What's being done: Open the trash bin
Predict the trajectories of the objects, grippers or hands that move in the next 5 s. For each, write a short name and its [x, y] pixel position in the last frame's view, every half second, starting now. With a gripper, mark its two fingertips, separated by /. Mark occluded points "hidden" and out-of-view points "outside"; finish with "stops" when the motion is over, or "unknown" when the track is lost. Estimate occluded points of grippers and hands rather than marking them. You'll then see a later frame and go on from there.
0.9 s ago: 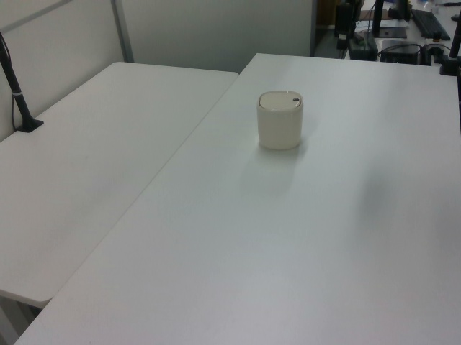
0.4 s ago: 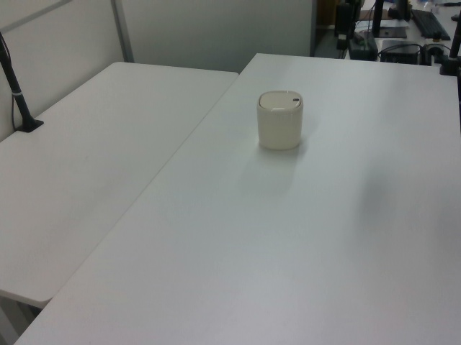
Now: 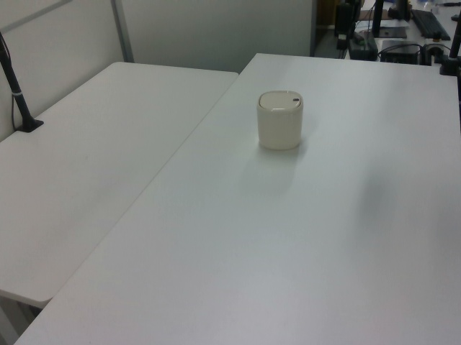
gripper: [348, 39]/[342, 49] [348, 39]/[342, 49] [344, 43]/[339, 53] [335, 55]/[334, 58] [311, 55]/[311, 56] [297, 71]/[297, 71] [291, 90]/[291, 90] [292, 99]/[291, 99] [292, 98]/[292, 99] [295, 91]/[295, 91] [323, 59]/[319, 62]

